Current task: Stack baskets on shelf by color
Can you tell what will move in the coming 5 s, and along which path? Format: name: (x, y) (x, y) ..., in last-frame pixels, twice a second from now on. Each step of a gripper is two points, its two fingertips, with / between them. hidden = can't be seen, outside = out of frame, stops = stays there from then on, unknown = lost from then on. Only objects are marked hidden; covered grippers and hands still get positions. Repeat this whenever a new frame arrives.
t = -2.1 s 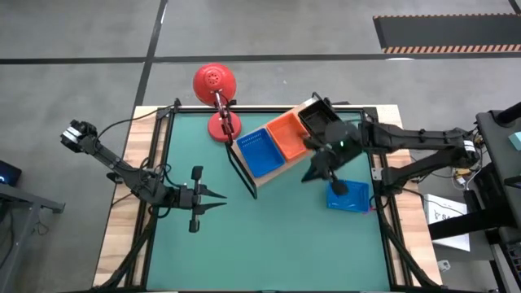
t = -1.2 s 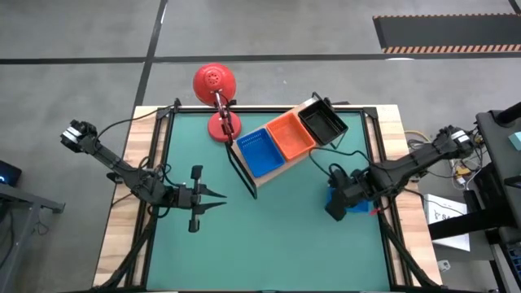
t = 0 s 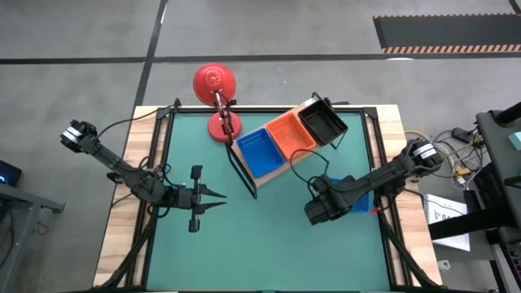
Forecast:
blue plastic basket: (348, 196) (348, 196) (342, 189) (327, 211) (306, 227) (287, 200) (270, 166) (265, 145) (261, 147) (259, 149) (260, 152)
robot's right gripper: (324, 199)/(332, 193) (325, 200)/(332, 195) (324, 200)/(326, 199) (322, 224)/(322, 224) (319, 251)/(319, 251) (301, 222)/(301, 222) (282, 186)/(282, 186) (277, 163)/(277, 163) (272, 163)/(272, 163) (272, 165)/(271, 161) (269, 162)/(268, 158)

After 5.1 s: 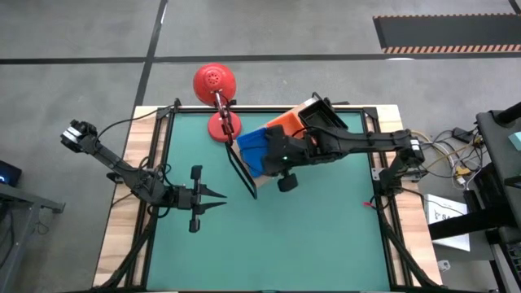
robot's left gripper: (227, 198)/(226, 201) (227, 198)/(226, 201) (227, 198)/(226, 201) (227, 198)/(226, 201) (227, 198)/(226, 201) (227, 198)/(226, 201) (227, 198)/(226, 201) (227, 198)/(226, 201) (225, 200)/(225, 203) (213, 184)/(213, 188) (206, 175)/(206, 178)
robot's right gripper: (264, 162)/(263, 159) (261, 168)/(261, 168) (272, 168)/(272, 168) (275, 166)/(275, 165) (289, 181)/(289, 181) (286, 174)/(286, 174) (286, 166)/(286, 166) (289, 176)/(289, 176) (293, 196)/(293, 196) (303, 175)/(303, 175) (316, 165)/(316, 165)

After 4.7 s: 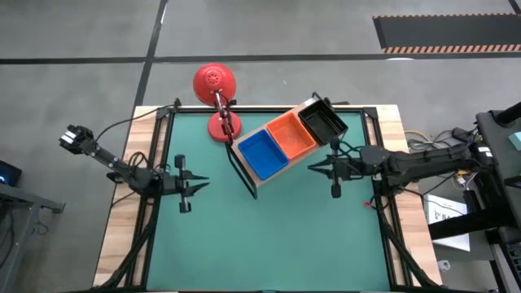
robot's right gripper: (307, 168)/(307, 168) (321, 165)/(321, 165) (335, 162)/(335, 162) (338, 163)/(338, 163) (334, 161)/(334, 161) (334, 162)/(334, 162) (334, 162)/(334, 162) (334, 162)/(334, 162) (334, 162)/(334, 162) (334, 162)/(334, 162) (336, 142)/(336, 142)

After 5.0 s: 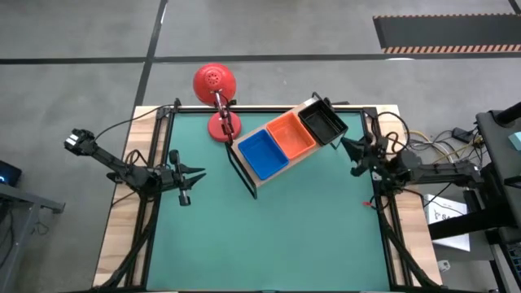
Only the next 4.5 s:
robot's right gripper: (336, 142)/(336, 142) (330, 143)/(330, 143) (331, 144)/(331, 144) (325, 141)/(325, 141) (320, 156)/(320, 156) (328, 158)/(328, 158) (323, 175)/(323, 175) (321, 186)/(321, 186) (328, 185)/(328, 185) (330, 183)/(330, 183)

